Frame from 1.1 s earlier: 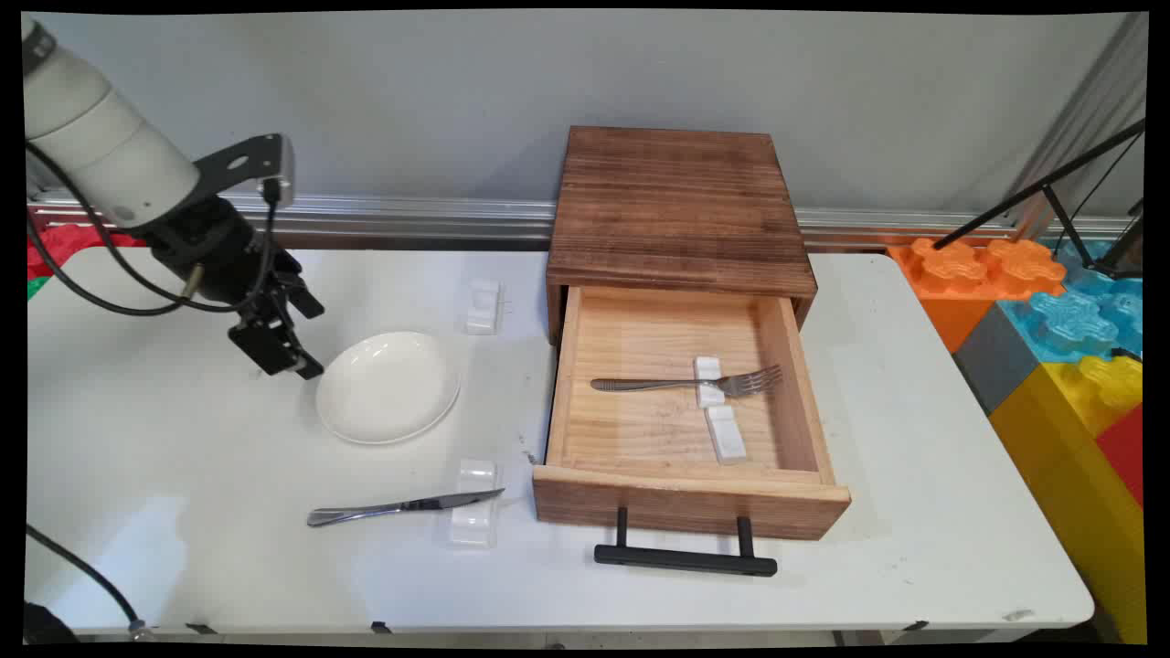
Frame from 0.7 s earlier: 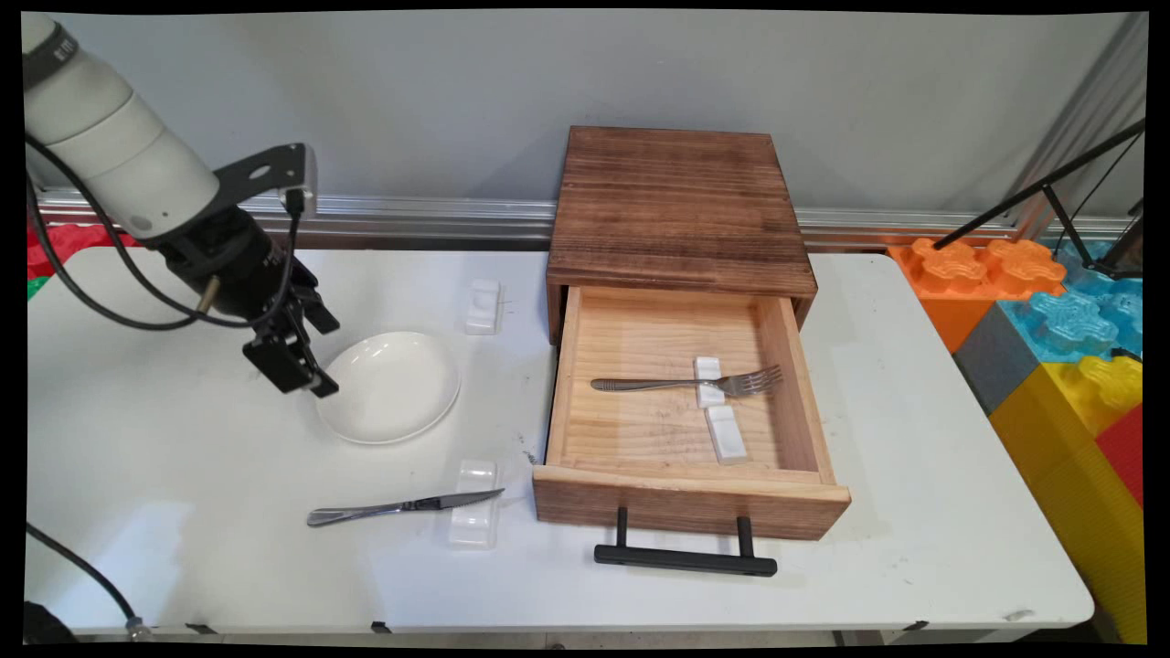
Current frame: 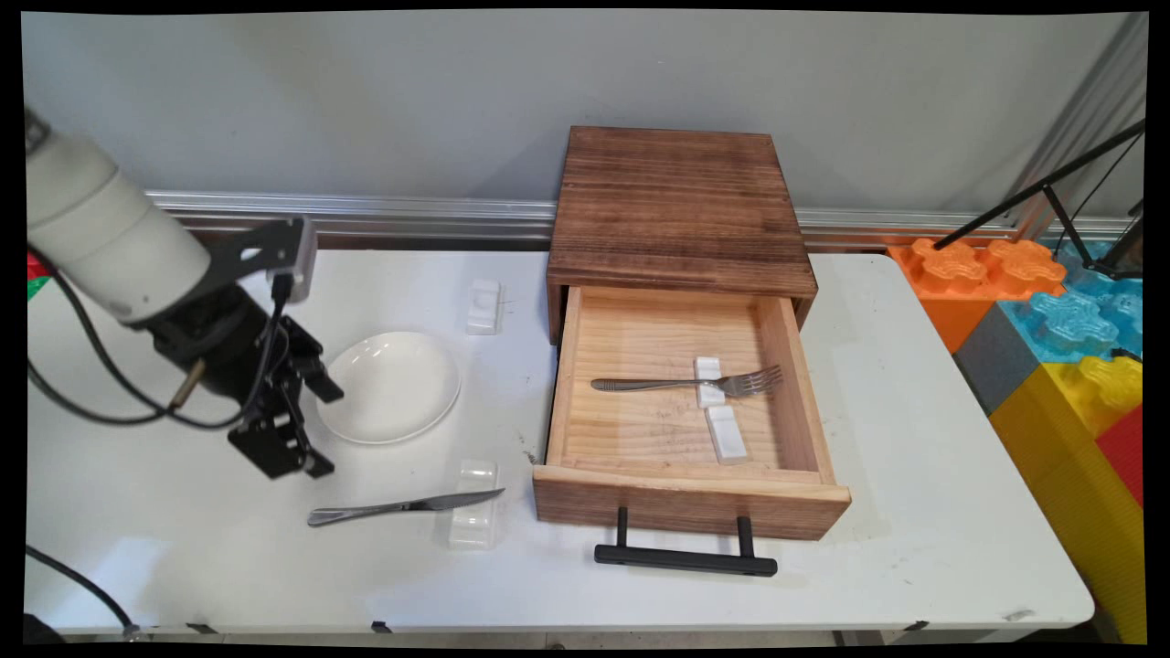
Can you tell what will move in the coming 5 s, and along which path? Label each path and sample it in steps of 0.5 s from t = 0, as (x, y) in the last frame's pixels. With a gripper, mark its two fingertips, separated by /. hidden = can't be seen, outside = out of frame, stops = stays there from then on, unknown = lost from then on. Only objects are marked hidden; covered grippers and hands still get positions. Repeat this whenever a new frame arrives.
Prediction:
silver table knife: (404, 506) (404, 506) (404, 506) (404, 506) (404, 506) (405, 505) (410, 501) (403, 499) (392, 466) (398, 408) (442, 353)
black robot gripper: (327, 470)/(336, 397) (347, 492)/(358, 418) (367, 515)/(379, 439) (383, 530)/(397, 456) (390, 534)/(403, 461) (397, 529)/(408, 469) (405, 508)/(409, 495) (399, 506)/(403, 495) (389, 473)/(393, 462) (396, 416)/(399, 405) (440, 362)/(443, 351)

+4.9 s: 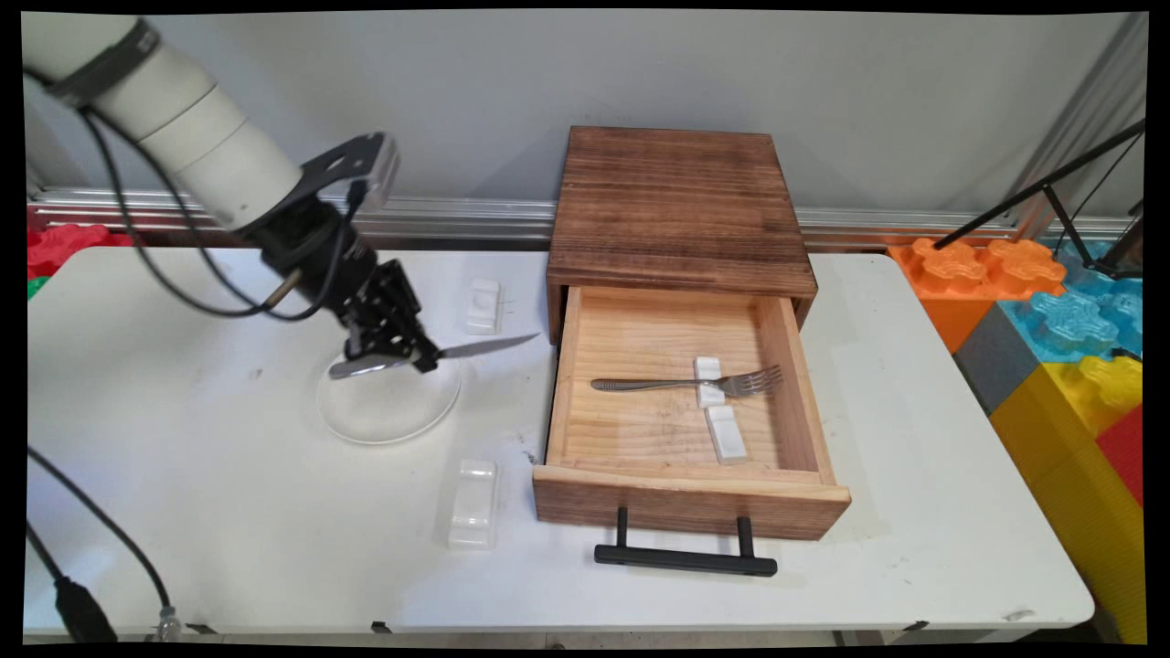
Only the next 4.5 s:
silver table knife: (433, 355) (496, 342) (568, 340) (645, 340) (689, 359) (705, 385) (699, 403) (692, 421) (682, 429) (673, 435)
black robot gripper: (431, 364)/(435, 353) (494, 352)/(496, 341) (564, 349)/(566, 338) (641, 350)/(642, 339) (686, 370)/(686, 359) (703, 395)/(703, 384) (696, 413)/(696, 402) (689, 430)/(689, 419) (679, 436)/(679, 425) (671, 442)/(671, 431)

